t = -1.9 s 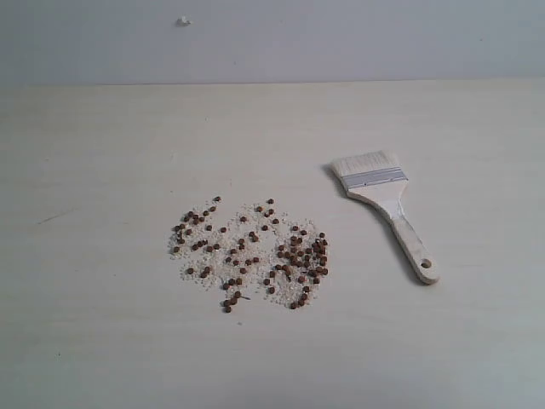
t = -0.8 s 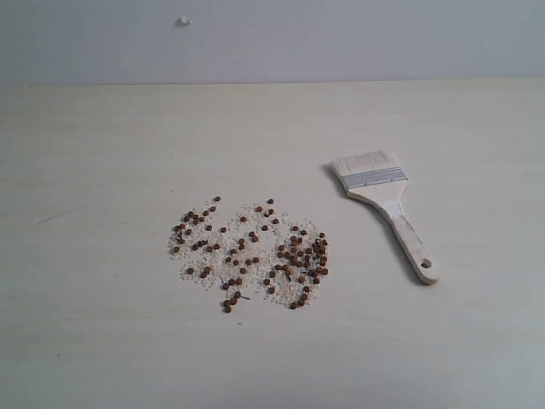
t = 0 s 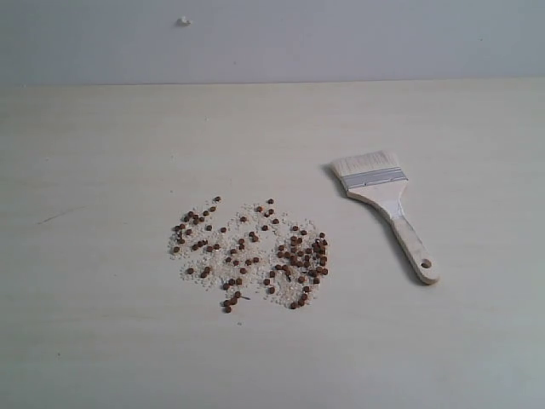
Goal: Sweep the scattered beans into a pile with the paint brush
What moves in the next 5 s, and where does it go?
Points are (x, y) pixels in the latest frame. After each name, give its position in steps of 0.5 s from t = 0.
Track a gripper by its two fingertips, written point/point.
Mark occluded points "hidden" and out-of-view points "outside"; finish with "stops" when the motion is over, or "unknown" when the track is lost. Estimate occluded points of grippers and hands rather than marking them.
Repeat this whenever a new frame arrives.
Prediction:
wooden paint brush: (387, 203) (387, 203) (387, 203) (387, 203) (387, 203) (392, 195) (400, 155) (377, 161) (351, 125) (335, 103) (335, 105)
robot's right gripper: outside outside (503, 190)/(504, 190) (384, 220)/(421, 210) (378, 225)/(414, 216) (400, 231)/(420, 226) (419, 170)/(440, 161) (388, 185)/(405, 178) (361, 131)/(378, 125) (353, 122)/(369, 115) (352, 125)/(368, 119)

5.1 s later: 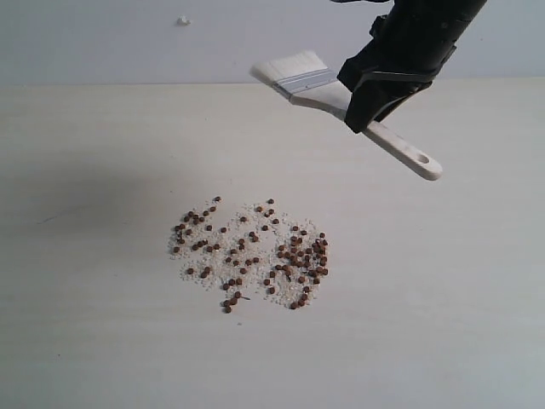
wooden paint brush: (335, 106) (334, 106) (341, 96) (368, 63) (352, 78) (352, 78) (352, 77) (350, 76) (331, 80) (277, 77) (235, 80)
robot's left gripper: outside (51, 25)/(51, 25) (222, 5)/(211, 82) (303, 6)/(276, 79) (375, 46)/(327, 97) (349, 41)/(315, 77) (359, 54)/(330, 84) (349, 56)/(341, 64) (330, 68)/(325, 79) (220, 69)/(225, 79) (202, 86)/(209, 93)
robot's right gripper: (352, 125)/(368, 119) (352, 125)/(368, 119) (347, 124)/(363, 118) (370, 95)/(384, 97) (360, 96)/(373, 99) (360, 96)/(373, 99) (360, 96)/(373, 99) (358, 96)/(372, 98) (353, 31)/(385, 33) outside outside

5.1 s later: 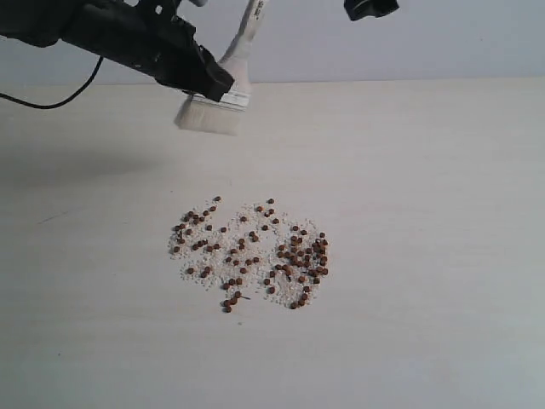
wooden paint brush: (227, 81) (201, 50) (229, 67) (259, 78) (296, 87) (325, 92) (327, 83) (329, 75) (389, 70) (437, 67) (468, 68)
robot's left gripper: (225, 80)/(231, 85) (204, 43)/(207, 46) (248, 67)/(250, 72) (266, 79)/(267, 83) (313, 86)/(314, 92) (332, 79)/(333, 86) (333, 70)/(335, 76) (334, 69)/(335, 75) (325, 30)/(339, 75) (254, 15)/(255, 15) (141, 40)/(141, 40)
robot's right gripper: (352, 9)/outside (266, 22)/outside (258, 29)/outside (308, 29)/(326, 1) (313, 15)/outside (310, 12)/outside outside outside (338, 9)/(344, 6) (404, 4)/outside (442, 7)/(455, 2)

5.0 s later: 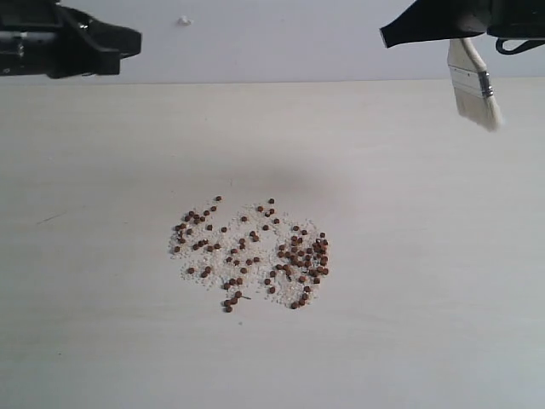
wooden paint brush: (468, 68) (500, 21) (485, 12) (407, 49) (329, 86) (274, 105) (312, 57) (269, 70) (217, 122) (164, 175) (182, 180)
robot's left gripper: (141, 40)/(141, 40) (12, 77)/(13, 78) outside stops
robot's right gripper: (442, 7)/(455, 2) outside outside (265, 29)/(275, 29) (213, 22)/(222, 18) (229, 71)/(235, 62) outside outside (199, 80)/(211, 85) (176, 128)/(187, 132) (185, 145)/(196, 148)

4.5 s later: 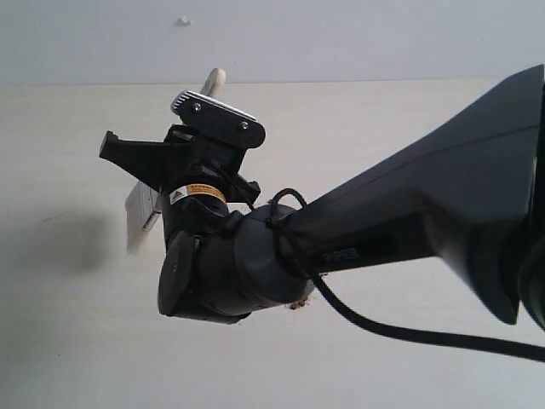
wooden paint brush: (164, 175) (182, 180) (200, 185) (216, 185) (232, 182) (230, 184) (160, 212) (177, 210) (215, 200) (152, 217) (173, 256)
brown beans and white grains: (251, 254) (251, 254) (251, 254) (251, 254) (251, 254) (251, 254) (251, 254) (255, 254) (261, 254) (266, 254) (266, 254)
robot's right gripper: (176, 128)/(187, 132) (185, 145)/(196, 148) (199, 146)/(210, 145) (202, 118)/(214, 121) (223, 133)/(233, 137) (255, 118)/(266, 122) (138, 156)/(151, 156) (164, 184)/(176, 183) (214, 154)/(225, 151) (124, 166)/(137, 157) (137, 214)/(149, 205)

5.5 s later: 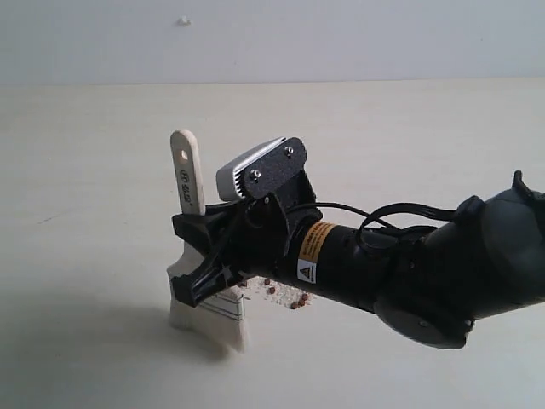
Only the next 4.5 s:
wooden paint brush: (204, 268) (249, 221) (303, 195) (459, 198) (406, 235) (350, 240) (335, 215) (316, 209) (310, 186) (331, 215)
brown beans and white grains: (266, 254) (280, 252) (280, 252) (280, 252) (280, 252) (280, 252) (280, 252) (277, 251) stops
robot's right gripper: (176, 223)/(186, 217) (248, 171)/(257, 169) (235, 102)/(245, 99) (444, 130)/(459, 127) (388, 192)/(403, 192) (321, 198)/(333, 197) (326, 164)/(338, 162) (306, 163)/(317, 161) (302, 140)/(313, 139) (329, 165)/(340, 162)

